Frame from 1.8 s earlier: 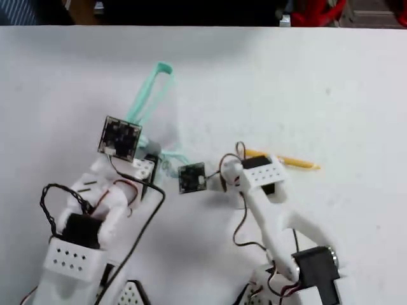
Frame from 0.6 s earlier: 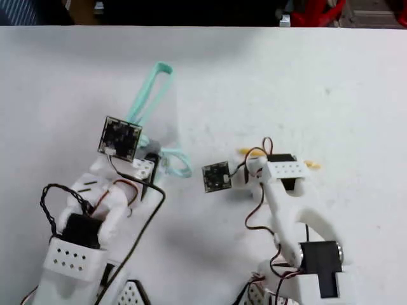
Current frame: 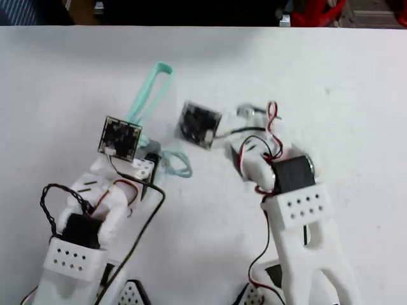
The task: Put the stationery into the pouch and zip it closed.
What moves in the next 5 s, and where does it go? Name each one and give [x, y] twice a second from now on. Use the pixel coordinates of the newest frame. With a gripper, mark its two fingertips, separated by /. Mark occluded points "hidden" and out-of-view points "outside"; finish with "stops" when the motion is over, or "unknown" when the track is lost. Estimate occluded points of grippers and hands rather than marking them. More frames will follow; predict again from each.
teal and white glue stick: [245, 119] [204, 85] [163, 50] hidden hidden hidden hidden hidden hidden hidden hidden
right gripper: [239, 136]/[251, 126] [193, 90]/[211, 84] [148, 45]/[170, 43] [173, 44]/[201, 42] [216, 55]/[250, 51] [266, 89]/[297, 82] [317, 153]/[334, 142] [303, 180]/[322, 167] [285, 199]/[308, 186] [284, 199]/[307, 194] [282, 197]/[304, 197]

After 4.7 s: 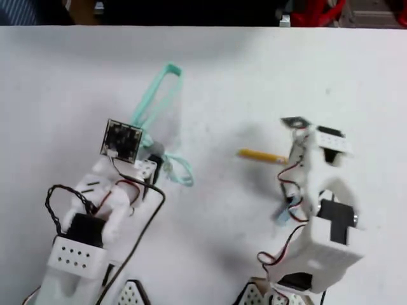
light blue eraser: [288, 211] [286, 215] [286, 215] [286, 215] [282, 204] [267, 148] [203, 93] [167, 70] [170, 69] hidden hidden
right gripper: [286, 200]/[308, 197] [279, 196]/[301, 198] [278, 201]/[298, 204] [277, 207]/[296, 209] [274, 202]/[290, 204] [259, 154]/[275, 151] [195, 102]/[212, 90] [157, 77]/[176, 63] [160, 72]/[179, 60] [158, 83]/[191, 58] [247, 91]/[280, 75]

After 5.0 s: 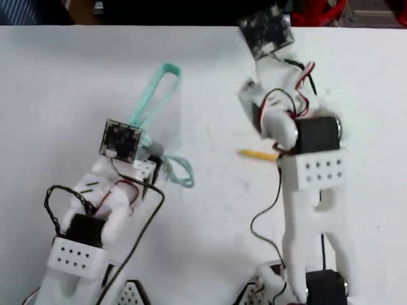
yellow pen: [279, 159] [279, 159] [279, 157] [280, 154] [265, 109] [203, 47] [158, 34] [154, 61] [150, 93] [144, 106] [143, 110]
right gripper: [247, 91]/[280, 75] [264, 169]/[277, 147] [265, 163]/[274, 147] [267, 157]/[271, 147] [248, 105]/[256, 98] [191, 53]/[206, 46] [150, 36]/[167, 33] [145, 60]/[162, 53] [151, 82]/[185, 60] [155, 104]/[185, 71] [186, 114]/[212, 85]

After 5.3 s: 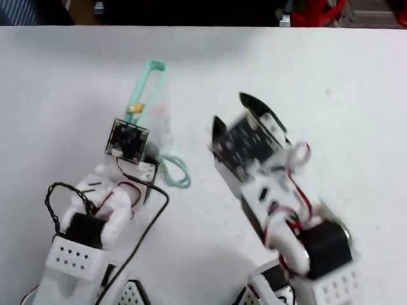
clear pouch with teal zipper: [151, 116] [155, 118] [159, 120] [162, 121] [162, 122] [162, 121] [162, 121] [161, 122] [162, 122] [162, 122] [155, 127]
yellow pen: [145, 109] [153, 109] [160, 110] [164, 109] [163, 105] [167, 97] [166, 94] [163, 99] [165, 102] [163, 101] [166, 99]
left gripper: [146, 149]/[155, 154] [144, 148]/[155, 154] [142, 148]/[156, 153] [141, 148]/[156, 153] [141, 148]/[156, 153] [141, 147]/[157, 153] [141, 147]/[157, 153] [141, 147]/[157, 153] [141, 147]/[157, 153] [140, 147]/[161, 155] [128, 154]/[159, 162]
right gripper: [215, 116]/[240, 93] [192, 115]/[218, 90] [169, 114]/[197, 87] [156, 108]/[182, 84] [155, 95]/[175, 80] [162, 80]/[174, 72] [162, 82]/[171, 74] [155, 89]/[165, 82] [151, 88]/[170, 79] [148, 88]/[165, 80] [152, 88]/[167, 81]

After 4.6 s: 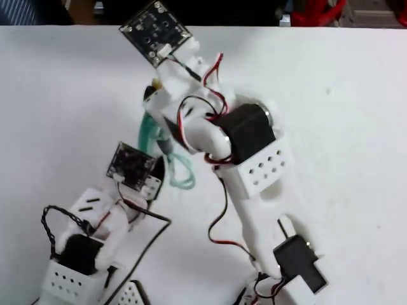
clear pouch with teal zipper: [162, 122] [154, 128] [147, 130] [145, 130] [142, 130] [141, 130] [141, 130] [141, 130] [144, 132] [141, 132] [139, 130]
yellow pen: [163, 100] [167, 99] [160, 105] [156, 101] [150, 92] [145, 89] [143, 86] [143, 85] [144, 100] [141, 113] hidden
left gripper: [140, 147]/[162, 155] [125, 156]/[158, 164] [119, 159]/[152, 167] [118, 159]/[149, 166] [114, 155]/[149, 164] [112, 153]/[148, 163] [112, 153]/[148, 163] [112, 153]/[151, 164] [114, 152]/[156, 166] [112, 153]/[154, 166] [109, 153]/[149, 164]
right gripper: [148, 88]/[163, 81] [153, 88]/[168, 81] [145, 95]/[159, 89] [145, 91]/[156, 85] [145, 89]/[155, 82] [136, 83]/[151, 77] [131, 75]/[146, 70] [132, 73]/[145, 66] [135, 91]/[150, 85] [130, 113]/[145, 103] [139, 141]/[160, 120]

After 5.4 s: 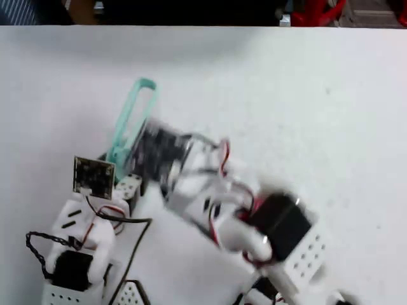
clear pouch with teal zipper: [137, 128] [137, 128] [134, 127] [129, 128] [137, 134] [144, 136] [148, 136] [155, 138] [160, 141] [157, 139] [151, 137]
left gripper: [107, 152]/[145, 163] [107, 152]/[145, 163] [106, 152]/[140, 161] [110, 151]/[134, 153] [118, 151]/[141, 147] [120, 149]/[141, 146] [123, 149]/[142, 148] [125, 151]/[144, 151] [131, 153]/[150, 154] [128, 152]/[147, 153] [123, 152]/[141, 152]
right gripper: [146, 163]/[172, 133] [127, 170]/[143, 141] [130, 147]/[141, 137] [144, 126]/[151, 119] [141, 89]/[149, 82] [153, 69]/[160, 64] [172, 79]/[179, 74] [203, 102]/[209, 97] [212, 104]/[218, 100] [219, 109]/[225, 103] [224, 113]/[231, 107]

